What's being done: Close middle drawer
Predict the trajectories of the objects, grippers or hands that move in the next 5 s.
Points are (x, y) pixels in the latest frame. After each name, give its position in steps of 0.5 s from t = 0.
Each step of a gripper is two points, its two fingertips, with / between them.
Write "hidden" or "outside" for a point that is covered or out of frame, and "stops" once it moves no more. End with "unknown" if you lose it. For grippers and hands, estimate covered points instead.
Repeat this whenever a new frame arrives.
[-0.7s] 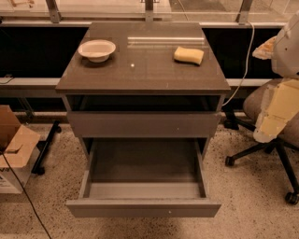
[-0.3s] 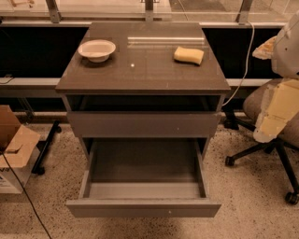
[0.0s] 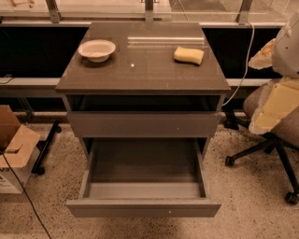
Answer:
robot gripper: (249, 65)/(254, 130) (239, 90)/(236, 121) (232, 105)/(229, 122) (224, 120)/(221, 133) (210, 148)/(210, 159) (207, 173)/(208, 181) (204, 185)/(206, 192) (202, 193)/(203, 199) (199, 207)/(200, 212) (197, 212)/(198, 218) (195, 213)/(197, 218)

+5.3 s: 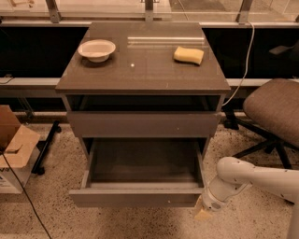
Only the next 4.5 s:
gray drawer: (144, 173) (144, 170) (144, 167) (144, 163) (144, 157) (144, 153) (144, 153) (144, 152) (144, 152) (144, 148)
robot gripper: (194, 213)/(196, 218) (189, 203)/(190, 207) (183, 193)/(184, 197) (178, 183)/(179, 187) (176, 176)/(176, 179) (173, 168)/(174, 171) (171, 161)/(171, 164) (170, 160)/(170, 165) (170, 159)/(169, 166) (171, 151)/(172, 184)

